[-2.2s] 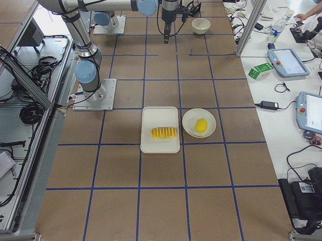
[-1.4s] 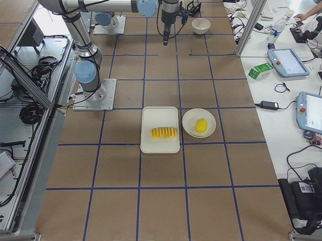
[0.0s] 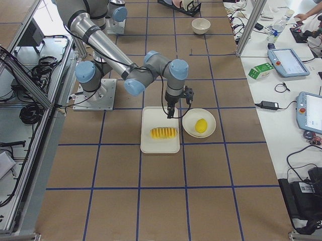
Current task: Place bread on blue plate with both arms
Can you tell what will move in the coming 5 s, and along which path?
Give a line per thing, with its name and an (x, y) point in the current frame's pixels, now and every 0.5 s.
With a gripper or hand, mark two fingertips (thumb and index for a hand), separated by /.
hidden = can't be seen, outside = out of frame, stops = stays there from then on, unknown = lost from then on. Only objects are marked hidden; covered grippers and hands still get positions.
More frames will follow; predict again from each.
ridged yellow bread: (164, 133) (164, 133) (163, 133) (163, 132) (165, 123) (168, 110) (172, 96) (173, 78) (173, 63) (173, 50) (172, 50)
robot gripper: (169, 118)/(170, 113) (168, 132)/(169, 126) (167, 137)/(168, 131) (166, 136)/(167, 131) (168, 127)/(169, 121) (171, 112)/(172, 108) (174, 98)/(175, 94) (176, 80)/(177, 76) (175, 64)/(176, 61) (174, 51)/(175, 48) (174, 51)/(175, 48)

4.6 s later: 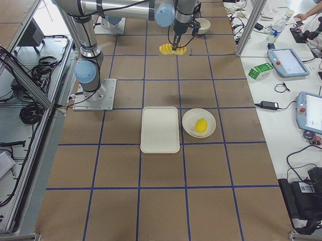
ridged yellow bread: (173, 50) (172, 50) (172, 50) (174, 48) (176, 46) stops
blue plate: hidden hidden (182, 39) (181, 45) (180, 51) stops
robot gripper: (174, 51)/(175, 47) (174, 51)/(175, 48) (173, 51)/(174, 48) (176, 49)/(176, 46) (178, 47)/(178, 43) (179, 46)/(179, 43) (180, 46)/(179, 43) (179, 47)/(179, 43) (178, 49)/(178, 44) (181, 51)/(181, 46) (182, 52)/(182, 47)
human hand: (297, 20)/(294, 17) (297, 20)/(294, 17) (297, 20)/(294, 17) (297, 20)/(294, 17) (297, 20)/(294, 17) (297, 20)/(294, 17) (299, 15)/(295, 14) (301, 8)/(297, 9) outside outside outside

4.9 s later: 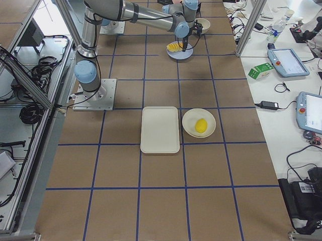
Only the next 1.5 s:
robot gripper: (184, 52)/(184, 47) (178, 51)/(178, 47) (173, 50)/(173, 46) (169, 46)/(170, 42)

